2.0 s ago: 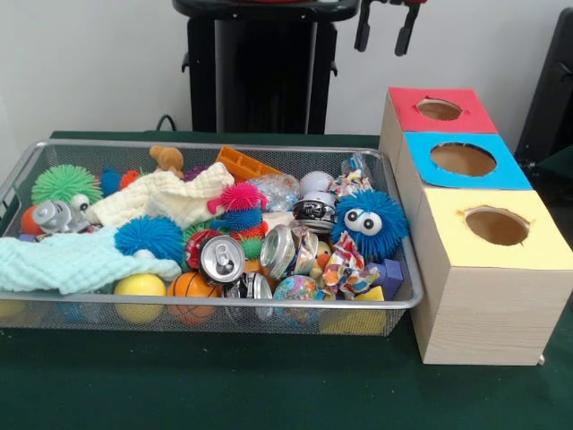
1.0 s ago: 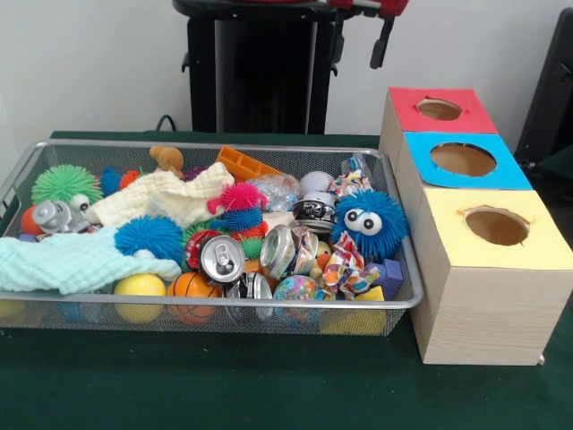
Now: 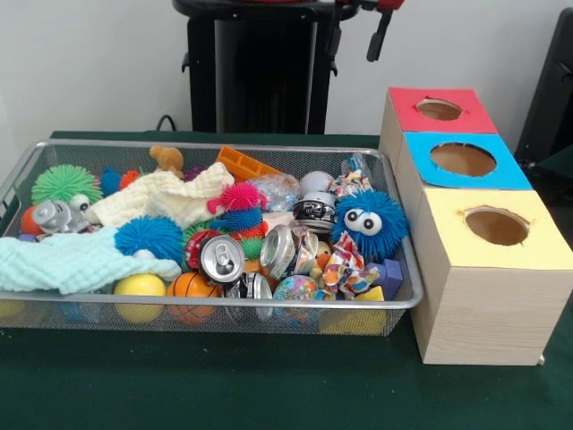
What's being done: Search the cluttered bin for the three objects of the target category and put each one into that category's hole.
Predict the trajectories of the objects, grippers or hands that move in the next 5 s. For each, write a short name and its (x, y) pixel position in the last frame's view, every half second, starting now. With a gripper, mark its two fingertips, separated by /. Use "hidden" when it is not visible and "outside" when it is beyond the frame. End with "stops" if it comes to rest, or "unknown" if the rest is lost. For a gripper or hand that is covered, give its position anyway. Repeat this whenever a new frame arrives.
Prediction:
gripper: (363, 58)/(333, 53) (359, 78)/(329, 72) (350, 113)/(320, 107) (342, 122)/(312, 116) (329, 114)/(299, 106) (312, 100)/(281, 91) (251, 93)/(219, 82) (200, 89)/(168, 78) (196, 91)/(165, 81) (202, 118)/(172, 111) (213, 139)/(184, 134)

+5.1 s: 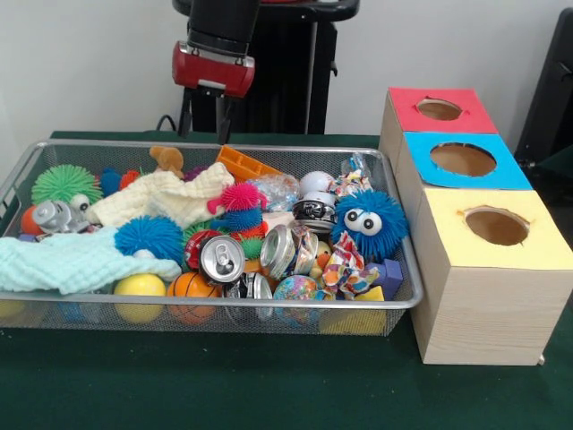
small brown plush dog: (168, 165) (168, 165) (168, 165) (168, 165) (167, 165) (166, 166) (167, 166) (165, 167) (162, 170) (158, 171) (154, 172)
gripper: (214, 141)/(185, 136) (208, 140)/(179, 136) (198, 140)/(170, 135) (197, 146)/(169, 141) (195, 153)/(169, 149) (189, 153)/(162, 148) (181, 152)/(154, 146) (172, 152)/(145, 145) (163, 170)/(137, 164) (157, 184)/(130, 179) (139, 179)/(139, 179)

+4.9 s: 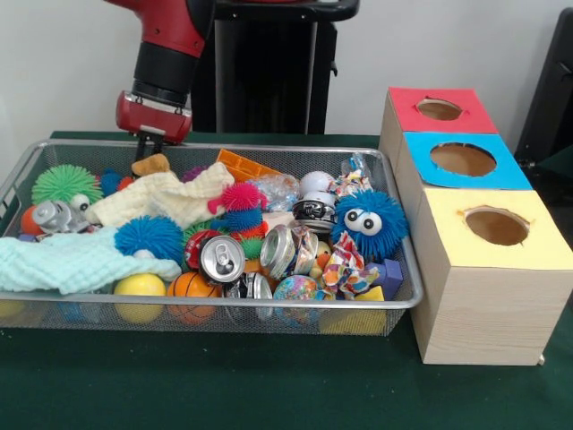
small brown plush dog: (154, 171) (156, 173) (159, 174) (165, 174) (167, 174) (175, 173) (181, 173) stops
gripper: (141, 180)/(136, 179) (144, 180)/(144, 180) (153, 180)/(153, 180) (171, 181)/(145, 177) (175, 181)/(149, 177) (186, 180)/(160, 176) (195, 174)/(170, 168) (196, 172)/(171, 164) (199, 176)/(173, 168) (190, 179)/(173, 174) (184, 176)/(183, 176)

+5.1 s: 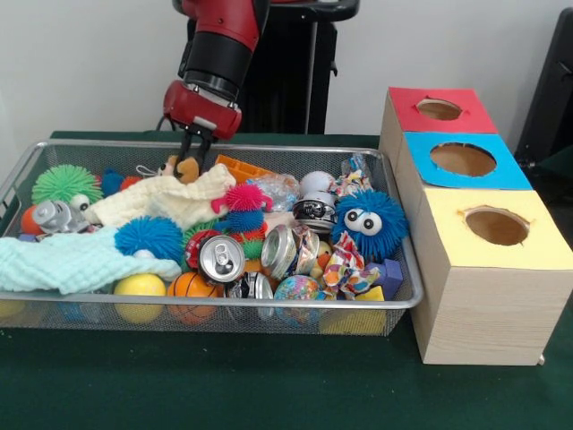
small brown plush dog: (181, 174) (192, 162) (195, 133) (204, 110) (236, 104) (273, 102) (305, 95) (331, 90) (356, 88) (376, 83) (398, 69)
gripper: (184, 175)/(183, 175) (199, 158)/(198, 158) (197, 128)/(196, 128) (202, 106)/(200, 106) (240, 103)/(238, 103) (274, 101)/(273, 101) (310, 93)/(309, 93) (329, 88)/(328, 88) (356, 86)/(355, 86) (378, 81)/(377, 81) (400, 71)/(399, 70)

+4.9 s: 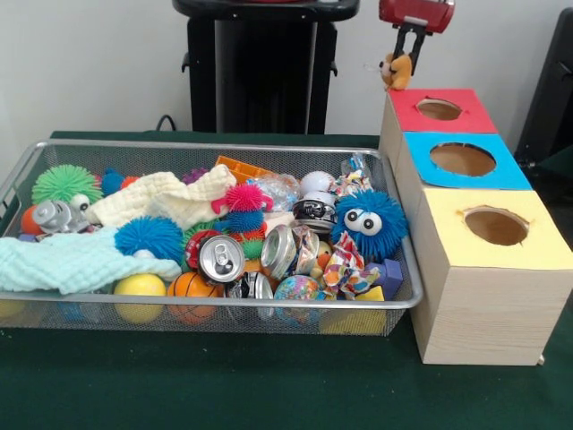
small brown plush dog: (396, 71) (406, 64) (397, 57) (394, 57) (404, 58) (414, 61) (438, 68) (445, 80) (441, 91) (445, 98) (449, 102)
gripper: (396, 72)/(395, 72) (406, 63)/(405, 63) (398, 57)/(397, 56) (395, 56)/(394, 56) (404, 57)/(403, 56) (415, 59)/(414, 59) (438, 67)/(436, 67) (450, 78)/(449, 78) (438, 90)/(436, 90) (442, 98)/(441, 97) (450, 103)/(449, 103)

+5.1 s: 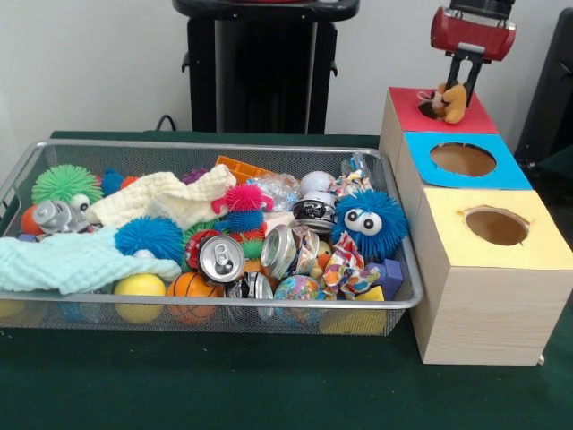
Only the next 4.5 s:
gripper: (450, 103)/(449, 103) (466, 106)/(437, 101) (478, 98)/(451, 93) (477, 96)/(449, 90) (454, 110)/(425, 104) (443, 127)/(414, 121) (448, 125)/(419, 120) (458, 108)/(430, 102) (446, 96)/(417, 90) (432, 95)/(401, 89)

